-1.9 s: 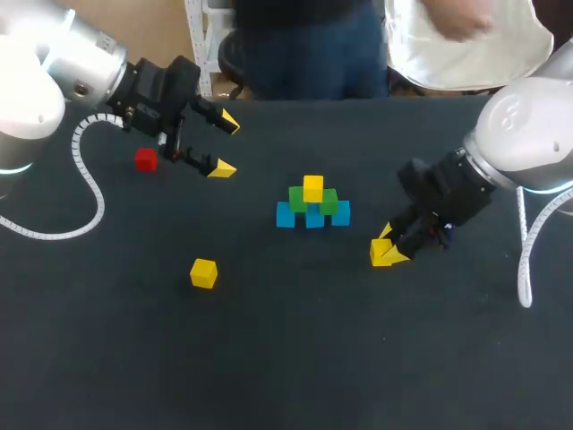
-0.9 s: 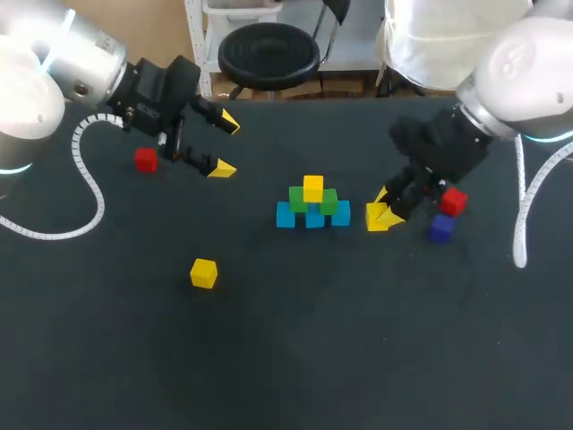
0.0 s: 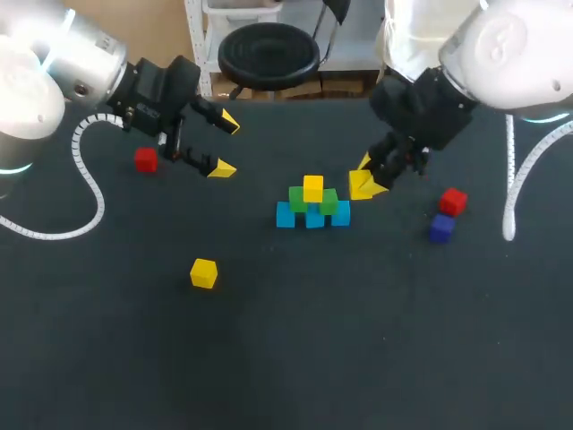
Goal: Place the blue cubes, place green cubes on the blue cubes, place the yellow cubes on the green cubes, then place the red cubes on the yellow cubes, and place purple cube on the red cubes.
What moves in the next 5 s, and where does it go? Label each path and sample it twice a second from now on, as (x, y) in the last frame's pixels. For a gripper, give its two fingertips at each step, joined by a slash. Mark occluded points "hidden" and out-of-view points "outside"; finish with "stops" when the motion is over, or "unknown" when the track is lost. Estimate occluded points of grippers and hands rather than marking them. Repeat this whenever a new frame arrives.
yellow cube: (361, 185) (353, 186) (345, 186) (338, 187) (336, 185) stops
robot's right gripper: (365, 191)/(362, 177) (345, 197)/(343, 183) (344, 198)/(342, 184) (342, 192)/(340, 178) (341, 191)/(339, 178) (339, 188)/(337, 174) (338, 185)/(336, 172) (337, 184)/(335, 170) stops

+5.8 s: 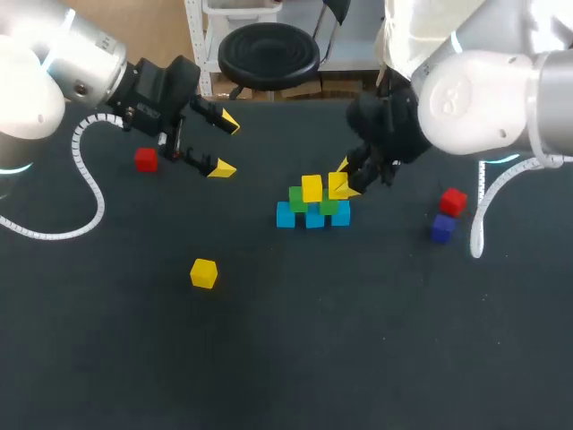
robot's right gripper: (341, 192)/(341, 178) (339, 191)/(338, 177) (337, 191)/(336, 178) (338, 193)/(337, 180) (337, 193)/(336, 180) (336, 192)/(334, 180) (335, 193)/(334, 179) (340, 199)/(338, 164) (368, 200)/(364, 160) (389, 204)/(382, 163) (392, 202)/(385, 161)

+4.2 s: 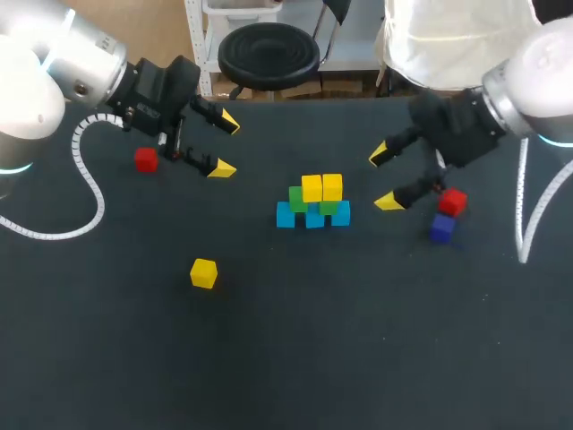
robot's left gripper: (236, 130)/(232, 170) (236, 130)/(232, 170) (236, 130)/(232, 170) (236, 130)/(232, 170) (233, 156)/(215, 199) (202, 165)/(193, 207) (215, 176)/(200, 221) (185, 231)/(165, 274) (201, 237)/(185, 279) (197, 235)/(184, 274) (198, 241)/(189, 281)
robot's right gripper: (379, 204)/(374, 163) (392, 203)/(385, 162) (395, 194)/(386, 153) (405, 185)/(393, 145) stops

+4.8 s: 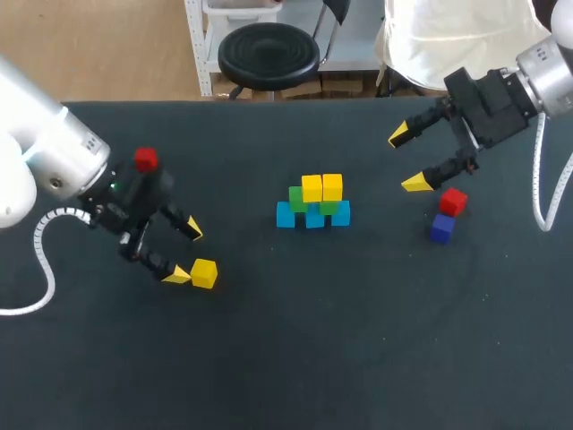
yellow cube: (204, 273) (205, 272) (206, 270) (208, 267) (208, 268) (209, 264) (217, 240) (228, 212) (228, 209) (240, 197) (253, 187)
robot's left gripper: (198, 238)/(187, 277) (201, 243)/(192, 282) (202, 250)/(196, 275) (211, 244)/(197, 283) (211, 253)/(203, 274) (209, 254)/(204, 268) (215, 227)/(213, 242) (227, 196)/(225, 212) (226, 195)/(224, 211) (236, 178)/(237, 193) (258, 169)/(260, 183)

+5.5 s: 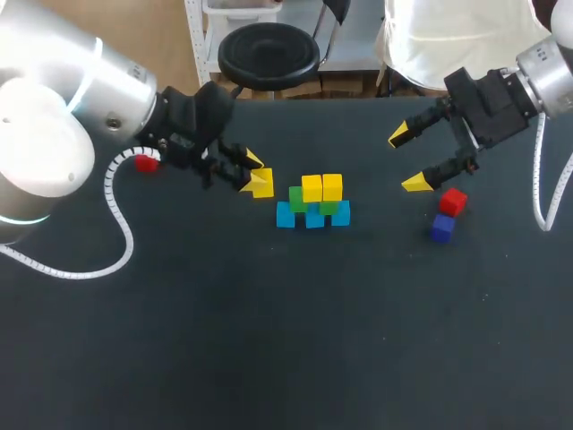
yellow cube: (262, 183) (271, 182) (280, 181) (286, 182) (290, 185) stops
robot's left gripper: (259, 169)/(261, 183) (269, 163)/(271, 176) (280, 164)/(282, 176) (284, 170)/(286, 182) (289, 172)/(290, 184) stops

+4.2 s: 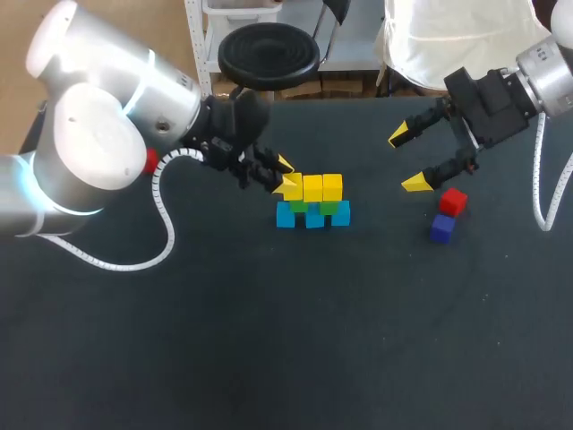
robot's left gripper: (290, 174)/(292, 186) (290, 175)/(292, 187) (290, 175)/(292, 187) (290, 174)/(292, 187) (287, 161)/(295, 194) (274, 143)/(281, 180) (254, 128)/(261, 164) (207, 117)/(219, 150) (153, 116)/(171, 151) (160, 105)/(176, 143) (136, 116)/(139, 157)

